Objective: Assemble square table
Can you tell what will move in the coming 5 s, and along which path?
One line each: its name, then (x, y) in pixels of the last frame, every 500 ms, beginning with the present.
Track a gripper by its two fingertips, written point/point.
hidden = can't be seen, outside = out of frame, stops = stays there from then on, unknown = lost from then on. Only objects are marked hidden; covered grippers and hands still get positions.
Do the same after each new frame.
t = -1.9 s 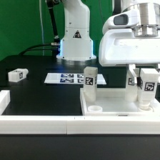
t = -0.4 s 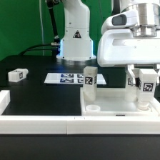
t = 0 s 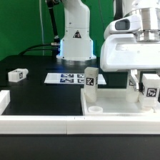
gripper: (142, 91)/(155, 90) (141, 92)/(154, 92) (134, 92)/outside (133, 92)/outside (132, 85)/outside (131, 87)/outside (135, 90)/outside (142, 89)/(156, 90) (141, 90)/(154, 93) (143, 91)/(149, 95) (141, 90)/outside

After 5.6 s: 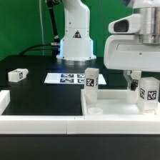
gripper: (136, 90)/outside (135, 91)/outside (143, 91)/(158, 92) (140, 91)/(152, 93) (141, 90)/(145, 94) (139, 85)/outside (134, 88)/outside (135, 93)/outside (142, 93)/(156, 96) (141, 93)/(149, 97) (143, 92)/(146, 96)

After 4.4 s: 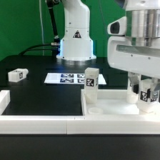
gripper: (140, 93)/(150, 97) (143, 93)/(146, 97) (139, 87)/(158, 97) (137, 88)/outside (141, 91)/outside (147, 92)/outside (144, 93)/(156, 97) (145, 93)/(150, 96) (145, 92)/(159, 98) (145, 89)/outside (135, 91)/outside

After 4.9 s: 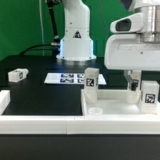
gripper: (137, 91)/outside (136, 92)/outside (141, 91)/(154, 93) (143, 90)/(149, 93) (147, 90)/(148, 93) (152, 90)/(150, 93) (148, 91)/(157, 97) (140, 91)/outside (142, 93)/outside (146, 93)/(155, 96) (152, 94)/(152, 97)

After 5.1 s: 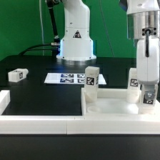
white table leg with tags: (148, 98) (145, 98) stops
gripper: (151, 94)/(151, 97) (148, 93)/(147, 98) (136, 70)/(138, 75) (135, 71)/(137, 76) (105, 55)/(109, 55) (102, 55)/(113, 54) (62, 56)/(80, 55) (55, 55)/(78, 54) (32, 59)/(52, 58) (17, 61)/(36, 62) (11, 67)/(28, 68)

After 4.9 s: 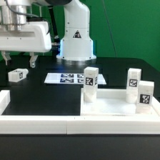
white table leg with tags: (18, 75) (18, 75) (18, 75) (18, 75) (18, 75) (18, 75) (17, 74) (19, 68) (21, 64) (26, 54) (27, 48)
gripper: (11, 67)/(29, 68) (14, 66)/(31, 66) (8, 67)/(24, 68) (8, 68)/(23, 68) (9, 71)/(23, 73) (12, 72)/(24, 74) (15, 72)/(21, 73) (15, 71)/(21, 72) (19, 59)/(27, 59) (22, 56)/(30, 55) (23, 47)/(32, 46)

